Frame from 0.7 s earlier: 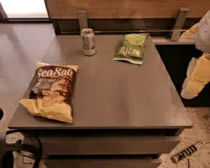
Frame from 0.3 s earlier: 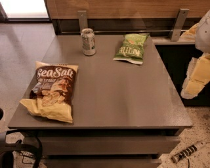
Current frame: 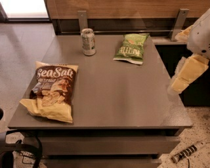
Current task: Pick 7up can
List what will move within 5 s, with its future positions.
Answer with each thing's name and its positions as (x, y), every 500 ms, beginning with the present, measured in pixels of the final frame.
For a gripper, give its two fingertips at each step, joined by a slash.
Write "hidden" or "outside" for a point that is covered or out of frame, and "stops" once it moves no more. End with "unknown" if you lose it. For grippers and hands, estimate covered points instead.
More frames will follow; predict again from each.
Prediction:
robot gripper: (171, 92)/(176, 37) (142, 97)/(157, 52) (123, 82)/(148, 45) (113, 64)/(146, 31) (112, 62)/(147, 29) (108, 56)/(139, 27) (101, 49)/(129, 24) (92, 46)/(118, 25) (84, 46)/(109, 27) (78, 46)/(100, 29) (74, 44)/(91, 31)

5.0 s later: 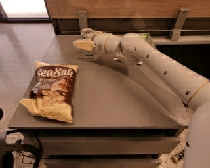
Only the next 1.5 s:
robot gripper: (74, 44)/(91, 31) (76, 42)/(87, 33) (77, 41)/(86, 33) (76, 40)/(85, 33)

